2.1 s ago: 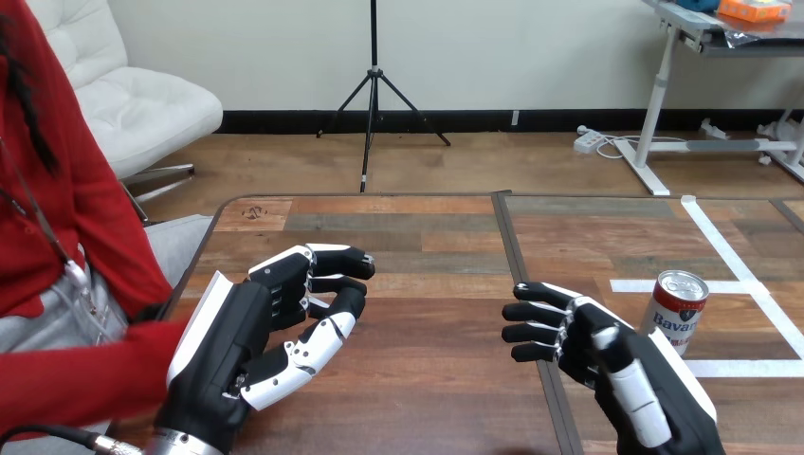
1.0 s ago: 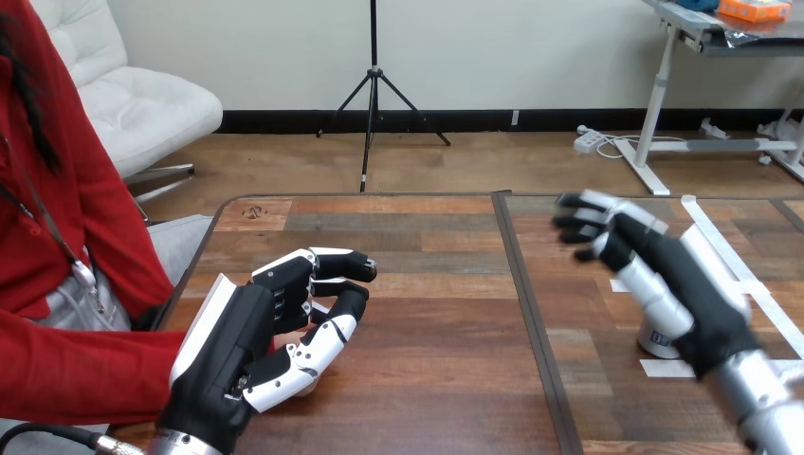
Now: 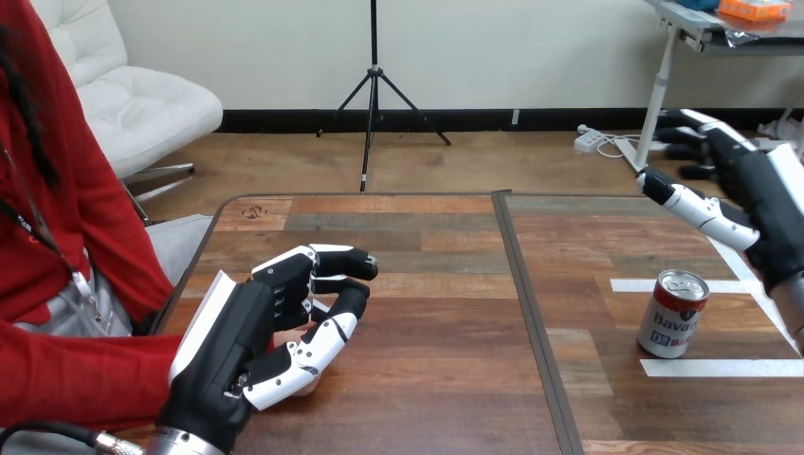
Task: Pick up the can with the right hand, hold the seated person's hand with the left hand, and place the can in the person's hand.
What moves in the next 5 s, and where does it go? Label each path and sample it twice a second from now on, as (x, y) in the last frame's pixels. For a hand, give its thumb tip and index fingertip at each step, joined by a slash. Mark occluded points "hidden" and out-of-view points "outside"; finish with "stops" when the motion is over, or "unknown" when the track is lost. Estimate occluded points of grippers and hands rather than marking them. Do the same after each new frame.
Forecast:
left robot hand: (363, 289)/(376, 266) (366, 285)/(377, 264) (366, 285)/(377, 264) (367, 289)/(378, 266) (368, 291)/(380, 270) (369, 294)/(383, 273) (368, 299)/(384, 269) stops
right robot hand: (641, 177)/(657, 118) (638, 205)/(690, 123) (626, 258)/(680, 167) (616, 295)/(670, 210) (616, 310)/(663, 232) (616, 324)/(656, 254) (618, 329)/(652, 265) (626, 328)/(660, 269) (636, 327)/(670, 272) stops
human hand: (324, 315)/(317, 347) (327, 313)/(319, 344) (327, 313)/(319, 344) (329, 312)/(322, 342) (333, 309)/(326, 339) (337, 307)/(330, 336) (343, 304)/(334, 333) stops

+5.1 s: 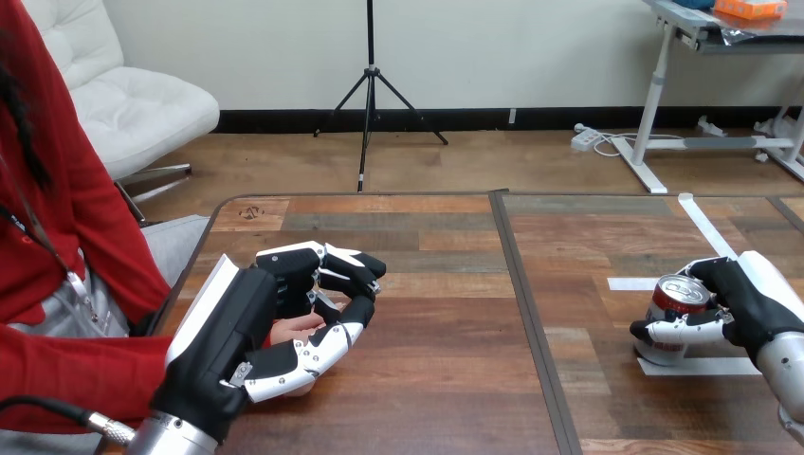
red and white drink can: (672, 321) (666, 319) (642, 301) (616, 282) (601, 278) stops
left robot hand: (368, 300)/(383, 269) (368, 300)/(383, 269) (368, 303)/(382, 270) (358, 301)/(366, 269) (347, 310)/(345, 260) (341, 330)/(327, 244) (328, 340)/(310, 229) (310, 341)/(300, 232) (301, 362)/(295, 256) (286, 398)/(287, 293) (269, 422)/(278, 315)
right robot hand: (631, 328)/(671, 275) (624, 328)/(665, 274) (603, 313)/(636, 257) (577, 298)/(600, 246) (562, 295)/(577, 246) (557, 296)/(570, 247) stops
human hand: (348, 303)/(339, 331) (348, 303)/(339, 331) (347, 303)/(339, 331) (345, 304)/(338, 331) (345, 304)/(339, 331) (346, 305)/(341, 331) (348, 306)/(343, 332) (351, 308)/(345, 333) (358, 313)/(350, 336) (372, 323)/(359, 343) (378, 327)/(363, 346)

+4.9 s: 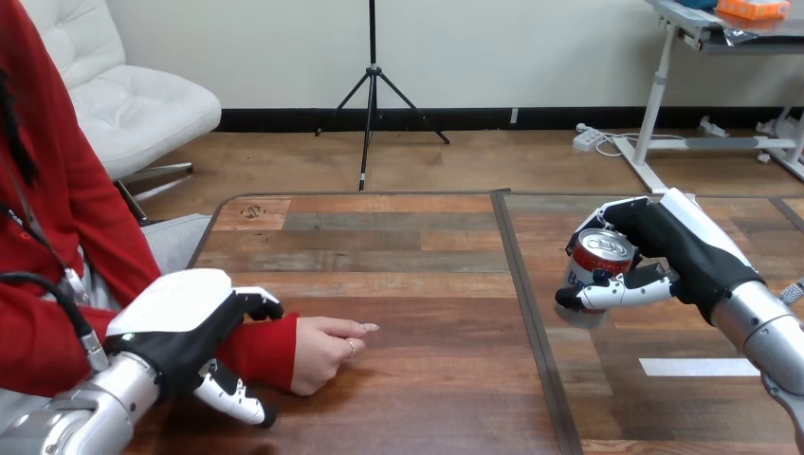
red and white drink can: (595, 278) (595, 278) (598, 280) (600, 280) (603, 276) (605, 275) (605, 273) (604, 276) (597, 272) (590, 269) (570, 270)
left robot hand: (271, 421)/(279, 314) (260, 424)/(276, 316) (259, 415)/(271, 315) (263, 404)/(274, 312) (270, 397)/(279, 311) (273, 395)/(278, 314) (273, 392)/(273, 314) (276, 389)/(272, 314) (282, 386)/(275, 311) (288, 383)/(279, 308) (291, 379)/(282, 301)
right robot hand: (557, 297)/(569, 248) (557, 297)/(569, 248) (559, 298)/(572, 250) (561, 297)/(575, 249) (563, 293)/(577, 246) (564, 291)/(579, 245) (564, 291)/(578, 245) (564, 292)/(578, 247) (558, 288)/(572, 243) (553, 284)/(567, 240) (533, 285)/(547, 242)
human hand: (378, 327)/(363, 346) (379, 327)/(364, 347) (382, 331)/(367, 349) (384, 334)/(369, 351) (387, 337)/(372, 353) (389, 338)/(373, 354) (389, 338)/(373, 354) (390, 338)/(374, 355) (394, 335)/(381, 357) (397, 333)/(387, 359) (402, 325)/(403, 358)

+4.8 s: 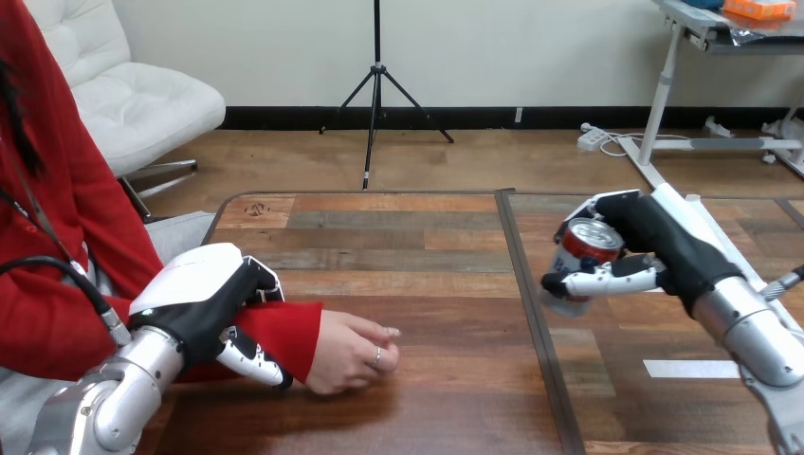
red and white drink can: (580, 265) (555, 277) (528, 284) (500, 290) (472, 297) (445, 299) (430, 275) (425, 252) (423, 238) (421, 226) (421, 220)
left robot hand: (289, 382)/(280, 305) (295, 375)/(284, 295) (309, 362)/(295, 282) (314, 355)/(299, 276) (320, 349)/(303, 271) (325, 343)/(306, 265) (326, 337)/(308, 259) (330, 326)/(309, 248) (332, 316)/(310, 238) (334, 307)/(310, 229) (335, 302)/(310, 225)
right robot hand: (543, 280)/(557, 238) (519, 292)/(534, 248) (491, 298)/(506, 255) (466, 302)/(478, 261) (442, 306)/(450, 266) (417, 307)/(423, 267) (404, 292)/(413, 238) (394, 271)/(409, 212) (390, 257)/(408, 196) (387, 246)/(407, 182) (387, 239)/(407, 176)
human hand: (400, 332)/(393, 365) (404, 315)/(417, 349) (416, 294)/(442, 342) (416, 281)/(455, 339) (417, 268)/(468, 336) (418, 253)/(477, 337) (415, 228)/(477, 331) (413, 202)/(479, 317) (410, 188)/(480, 305) (407, 177)/(481, 293) (406, 166)/(481, 284)

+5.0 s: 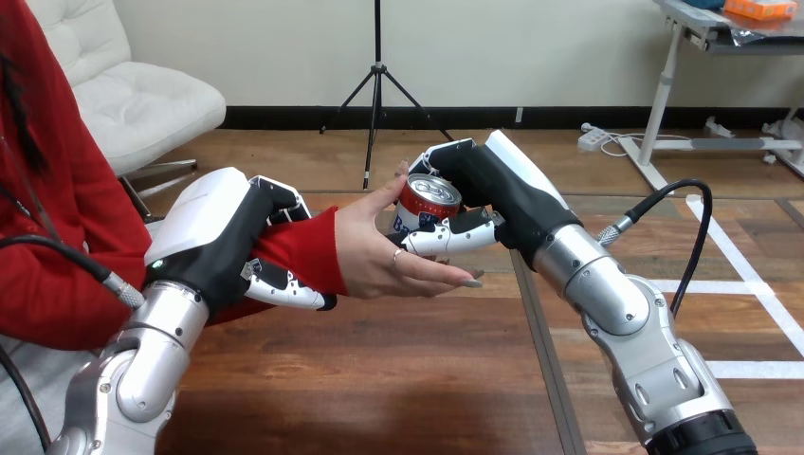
red and white drink can: (421, 220) (420, 224) (412, 211) (419, 204) (426, 198) (432, 192) (433, 192) (437, 188) (444, 180) (440, 188) (418, 225)
left robot hand: (335, 302)/(310, 225) (333, 307)/(317, 224) (338, 299)/(327, 209) (347, 290)/(336, 196) (356, 280)/(345, 184) (363, 273)/(352, 173) (365, 271)/(354, 172) (369, 266)/(357, 167) (382, 249)/(359, 145) (391, 204)/(350, 88) (370, 204)/(332, 85)
right robot hand: (387, 239)/(407, 176) (389, 244)/(407, 177) (386, 235)/(402, 170) (395, 204)/(410, 163) (405, 173)/(418, 156) (412, 148)/(425, 151) (414, 149)/(425, 151) (417, 149)/(429, 148) (426, 143)/(428, 138) (456, 141)/(413, 131) (498, 156)/(455, 132)
human hand: (406, 166)/(481, 284) (406, 176)/(482, 284) (401, 163)/(481, 259) (406, 160)/(489, 240) (412, 156)/(496, 221) (416, 153)/(502, 206) (418, 152)/(504, 204) (421, 148)/(508, 197) (427, 138)/(513, 195) (428, 141)/(509, 232) (410, 175)/(480, 272)

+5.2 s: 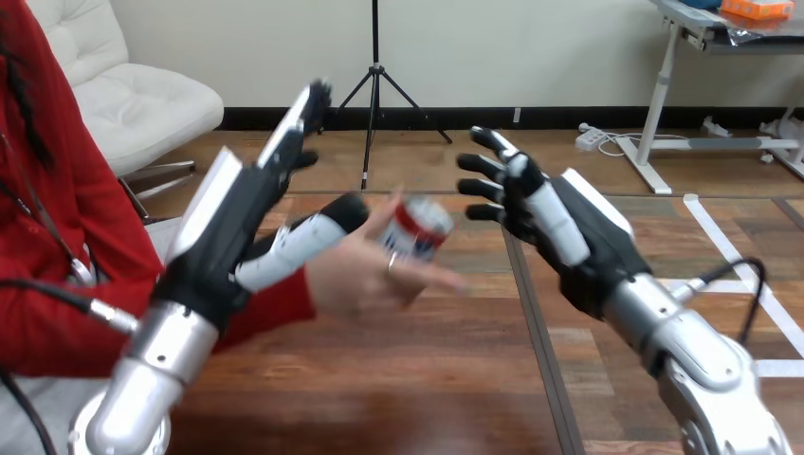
red and white drink can: (410, 240) (345, 288) (284, 285) (261, 280) (262, 280) (292, 278) (341, 275) (424, 274) (544, 276) (627, 284) (662, 294)
left robot hand: (362, 204)/(325, 83) (342, 233)/(320, 131) (325, 256)/(323, 173) (316, 276)/(348, 202) (322, 293)/(369, 225) (316, 289)/(375, 235) (299, 272)/(370, 238) (289, 261)/(368, 240) (293, 262)/(368, 240) (300, 264)/(374, 242) (304, 264)/(378, 243)
right robot hand: (515, 162)/(472, 132) (562, 173)/(513, 138) (617, 207)/(544, 147) (674, 277)/(559, 198) (686, 326)/(555, 249) (689, 341)/(552, 268) (697, 344)/(556, 271) (705, 347)/(559, 272) (706, 347)/(559, 273) (699, 347)/(556, 276) (699, 347)/(554, 277)
human hand: (402, 189)/(469, 288) (330, 251)/(389, 299) (266, 251)/(308, 299) (245, 248)/(291, 300) (240, 246)/(290, 295) (268, 245)/(321, 287) (316, 245)/(370, 278) (401, 241)/(456, 275) (528, 236)/(581, 279) (615, 243)/(664, 286) (651, 253)/(697, 299)

